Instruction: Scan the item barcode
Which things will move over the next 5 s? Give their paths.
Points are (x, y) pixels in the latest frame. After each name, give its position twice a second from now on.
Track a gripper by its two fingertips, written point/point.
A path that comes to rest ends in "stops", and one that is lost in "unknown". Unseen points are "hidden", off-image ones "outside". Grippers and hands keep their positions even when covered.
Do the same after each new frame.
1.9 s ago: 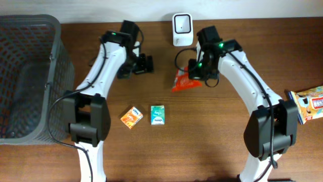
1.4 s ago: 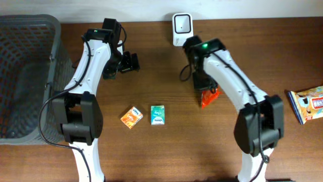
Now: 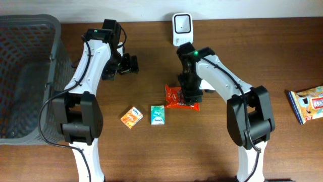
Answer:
red snack packet: (182, 97) (182, 95) (187, 77) (181, 33) (188, 26) (266, 71) (310, 95) stops
robot's left gripper: (115, 79)/(137, 73) (115, 79)/(137, 73) (115, 79)/(137, 73) (115, 78)/(137, 72) (115, 76)/(137, 70) (120, 78)/(142, 73) (135, 77)/(157, 75) (151, 82)/(174, 84) stops
robot's right gripper: (184, 89)/(189, 105) (183, 95)/(185, 101) (189, 70)/(189, 70) (191, 24)/(191, 24) (193, 25)/(193, 25) (310, 77)/(310, 77) (322, 82)/outside (315, 100)/outside (296, 108)/(314, 133) (282, 114)/(300, 135) (288, 110)/(306, 133)

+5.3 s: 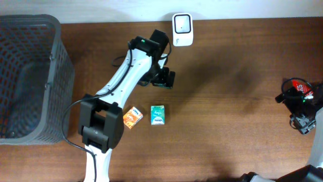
teal tissue pack: (157, 115) (157, 115) (157, 115) (159, 115) (167, 114) (175, 113) (178, 113) (177, 113) (179, 92) (185, 84) (187, 76)
robot's left gripper: (147, 85)/(170, 88) (120, 87)/(145, 87) (151, 109)/(161, 109) (157, 113)/(160, 113) (145, 84)/(160, 83) (118, 85)/(142, 83) (113, 86)/(137, 82) (113, 86)/(137, 82) (113, 86)/(137, 82) (113, 85)/(137, 81) (114, 83)/(138, 79)
robot's right gripper: (278, 101)/(294, 122) (261, 102)/(284, 119) (256, 104)/(278, 121) (254, 105)/(276, 121) (227, 105)/(246, 119) (188, 108)/(199, 113) (184, 116)/(190, 119) (181, 117)/(183, 117) (185, 95)/(185, 95) (186, 89)/(186, 89) (190, 75)/(190, 75)

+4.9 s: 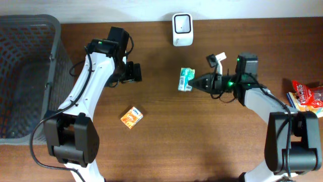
teal tissue pack: (186, 79) (188, 60) (201, 38) hidden hidden hidden hidden hidden hidden hidden hidden
orange tissue pack: (132, 117) (132, 117) (132, 117) (132, 117) (132, 117) (132, 117) (132, 117) (132, 117) (158, 107) (167, 104) (190, 103)
robot's left gripper: (113, 84)/(137, 80) (114, 86)/(138, 82) (115, 84)/(138, 80) (115, 84)/(138, 80) (115, 84)/(138, 80) (115, 84)/(138, 80) (116, 87)/(140, 83) (113, 112)/(128, 109) (142, 111)/(146, 109) (146, 98)/(151, 97) (178, 106)/(180, 106)
robot's right gripper: (190, 82)/(189, 82) (191, 64)/(191, 64) (205, 40)/(205, 40) (187, 20)/(187, 19) (190, 26)/(191, 26) (305, 64)/(305, 64) (314, 80)/outside (259, 52)/(271, 71) (243, 57)/(257, 75) (237, 66)/(254, 80) (231, 66)/(250, 79)

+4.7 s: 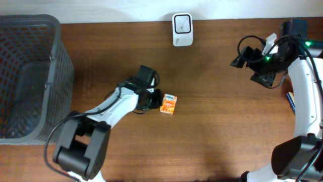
orange tissue pack: (169, 104) (204, 103) hidden hidden hidden (178, 109) (180, 110) (182, 111) (178, 95) (187, 71) (196, 59)
robot's left gripper: (156, 104)/(159, 103) (202, 105)/(207, 105) (120, 88)/(132, 82) (116, 91)/(132, 82) (115, 92)/(132, 83) stops
robot's right gripper: (232, 64)/(250, 78) (230, 72)/(250, 85) (203, 100)/(215, 98) (195, 108)/(204, 105) (195, 101)/(195, 101) (194, 111)/(198, 112) (188, 109)/(198, 111) (189, 114)/(192, 115) (182, 92)/(182, 92) (202, 65)/(202, 65) (190, 62)/(190, 62)

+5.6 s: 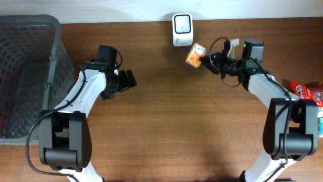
orange tissue pack: (195, 55) hidden hidden hidden hidden (221, 66) (232, 69) (242, 73) (246, 76) (249, 78) (250, 78)
robot's right gripper: (201, 62)/(201, 62) (198, 34)/(198, 34) (189, 24)/(189, 24) (196, 12)/(196, 12) (233, 28)/(236, 28) (212, 61)/(226, 67) (234, 70)/(234, 70) (268, 65)/(278, 74) (242, 75)/(246, 77) (288, 72)/(288, 72) (239, 73)/(254, 79)

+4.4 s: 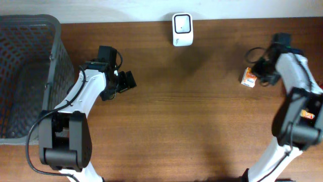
orange tissue pack: (249, 77) (250, 78) (277, 96) (279, 100) stops
yellow snack bag with blue edge: (309, 105) (309, 105) (311, 106) (317, 114) (317, 114) hidden hidden (317, 114) stops
robot's left gripper: (113, 95)/(133, 86) (113, 95)/(133, 86) (113, 95)/(133, 86) (113, 95)/(133, 86) (113, 95)/(133, 86) (113, 95)/(133, 86) (113, 95)/(133, 86) (113, 95)/(133, 86) (113, 95)/(133, 86) (113, 96)/(133, 86) (107, 91)/(132, 93)
robot's right gripper: (263, 77)/(263, 77) (239, 70)/(253, 76) (276, 93)/(277, 93) (292, 68)/(308, 77) (257, 91)/(286, 103) (252, 105)/(281, 117) (232, 121)/(258, 122) (228, 111)/(254, 106) (229, 111)/(254, 109) stops

